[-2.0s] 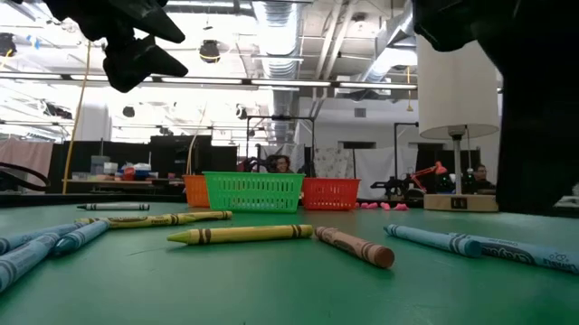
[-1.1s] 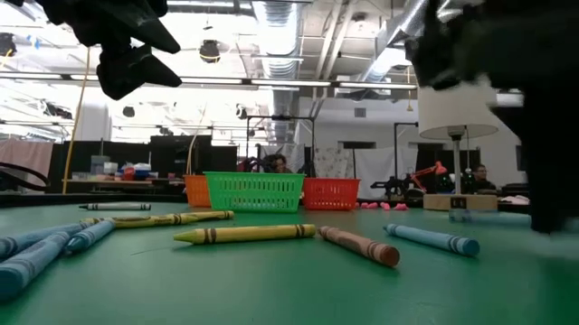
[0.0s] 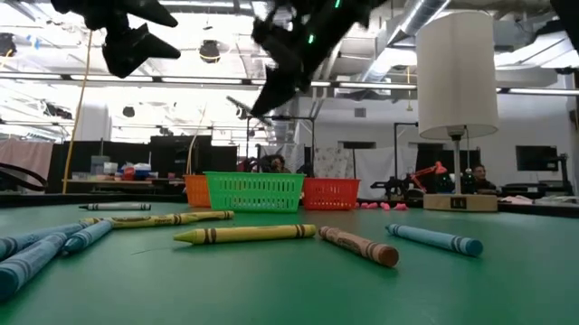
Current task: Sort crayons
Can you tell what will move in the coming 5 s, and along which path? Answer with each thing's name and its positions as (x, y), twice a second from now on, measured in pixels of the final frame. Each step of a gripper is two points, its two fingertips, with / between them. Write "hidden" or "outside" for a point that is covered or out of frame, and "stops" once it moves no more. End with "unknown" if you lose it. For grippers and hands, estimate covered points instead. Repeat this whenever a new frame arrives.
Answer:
blue crayon: (249, 111) (253, 172) hidden hidden hidden hidden hidden hidden hidden hidden hidden
brown crayon: (360, 246) (360, 246) (360, 246) (360, 246) (360, 246) (361, 245) (357, 244) (354, 244) (354, 244) (371, 237) (400, 224)
robot's left gripper: (178, 57)/(177, 32) (172, 84)/(174, 65) (166, 101)/(170, 87) (166, 132)/(168, 116) (176, 126)/(180, 106) (178, 124)/(182, 105) (179, 124)/(184, 105) (185, 122)/(189, 105) (184, 122)/(190, 105) (181, 123)/(187, 104) (168, 118)/(172, 97)
robot's right gripper: (253, 114)/(253, 114) (261, 178)/(262, 178) (274, 143)/(278, 145) (308, 69)/(310, 84) (348, 173)/(373, 184) (332, 220)/(360, 226) (332, 223)/(352, 225) (350, 226)/(370, 229) (316, 214)/(339, 219) (337, 275)/(359, 273) (348, 244)/(349, 244)

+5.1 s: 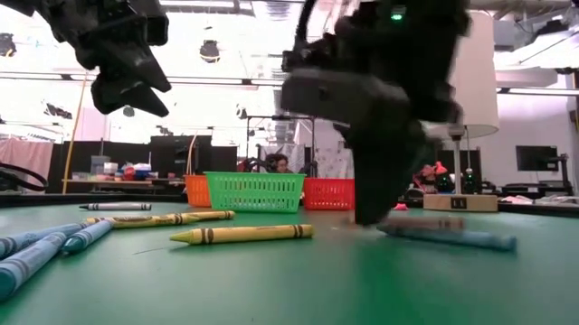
brown crayon: (406, 222) (350, 137) (297, 70) (256, 78) (230, 95) hidden hidden hidden hidden hidden hidden
blue crayon: (448, 237) (473, 230) (495, 223) (503, 221) (509, 218) (511, 217) (513, 216) stops
robot's left gripper: (165, 112)/(168, 91) (153, 97)/(156, 77) (152, 98)/(153, 80) (157, 95)/(156, 80) (162, 70)/(161, 55) (159, 60)/(159, 44) stops
robot's right gripper: (361, 221)/(361, 221) (306, 119)/(306, 119) (296, 58)/(296, 58) (252, 74)/(252, 74) (225, 103)/(225, 103) (216, 151)/(220, 152) (240, 138)/(253, 141) (369, 90)/(376, 92) (472, 146)/(482, 142) (499, 187)/(509, 180) (514, 208)/(521, 203)

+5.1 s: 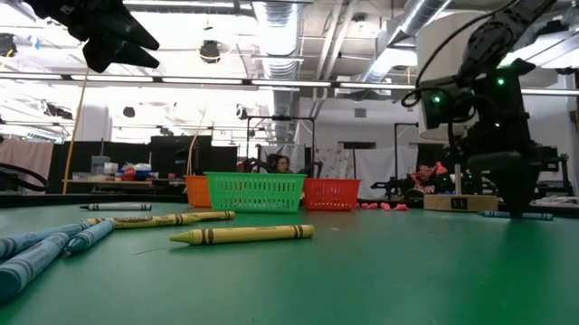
blue crayon: (516, 215) (515, 215) (497, 211) (407, 166) (318, 128) (281, 134) hidden hidden hidden hidden hidden
robot's left gripper: (159, 62)/(160, 47) (159, 63)/(160, 47) (159, 63)/(160, 47) (159, 62)/(160, 47) (160, 62)/(161, 47) (160, 62)/(162, 47) (159, 64)/(161, 50) (158, 65)/(160, 50) (161, 67)/(163, 53) (163, 79)/(166, 67) (164, 82)/(167, 70)
robot's right gripper: (521, 214)/(528, 208) (526, 217)/(529, 215) (519, 216)/(519, 216) (418, 180)/(418, 180) (317, 102)/(317, 102) (286, 138)/(287, 138) (261, 135)/(267, 140) (311, 142)/(312, 149) (450, 82)/(436, 107) outside/(534, 88) outside

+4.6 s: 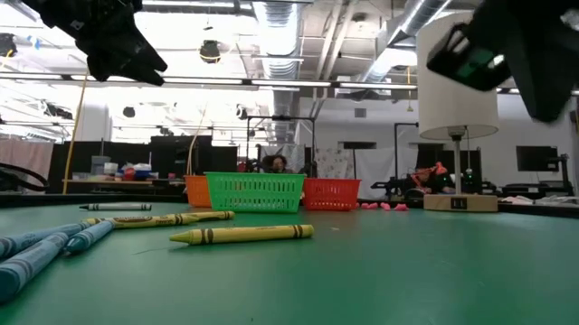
yellow crayon: hidden hidden hidden hidden hidden (461, 223) (444, 214) (381, 145) (338, 113) (328, 136) (333, 169)
robot's right gripper: outside/(547, 110) outside outside outside outside outside (461, 213)/(461, 213) (404, 156)/(404, 156) (340, 103)/(340, 103) (333, 135)/(333, 135) (344, 173)/(344, 173)

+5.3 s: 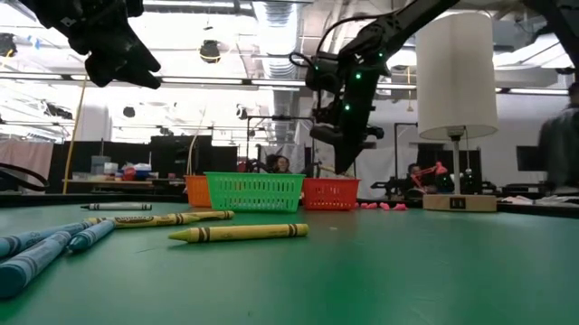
robot's right gripper: (341, 173)/(341, 173) (330, 171)/(331, 171) (325, 170)/(331, 170) (287, 125)/(287, 129) outside (207, 25)/(207, 37) (236, 140)/(233, 141) (251, 191)/(247, 188) (250, 204)/(247, 200) stops

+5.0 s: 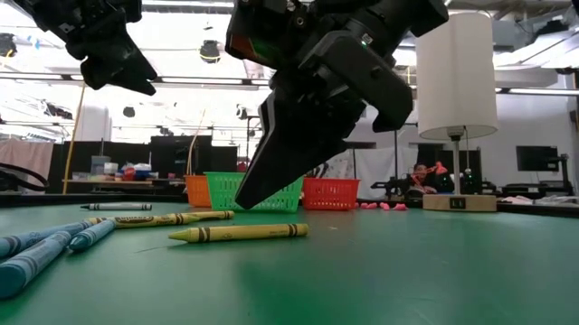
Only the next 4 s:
yellow crayon: (239, 233) (239, 233) (239, 233) (239, 233) (239, 233) (239, 233) (239, 233) (244, 229) (262, 211)
robot's right gripper: (246, 202)/(244, 199) (248, 204)/(245, 200) (251, 205)/(247, 201) (253, 205)/(248, 201) (253, 205)/(248, 201) (251, 203)/(246, 200) (252, 255)/(247, 247) (256, 251)/(255, 250) (266, 213)/(265, 213)

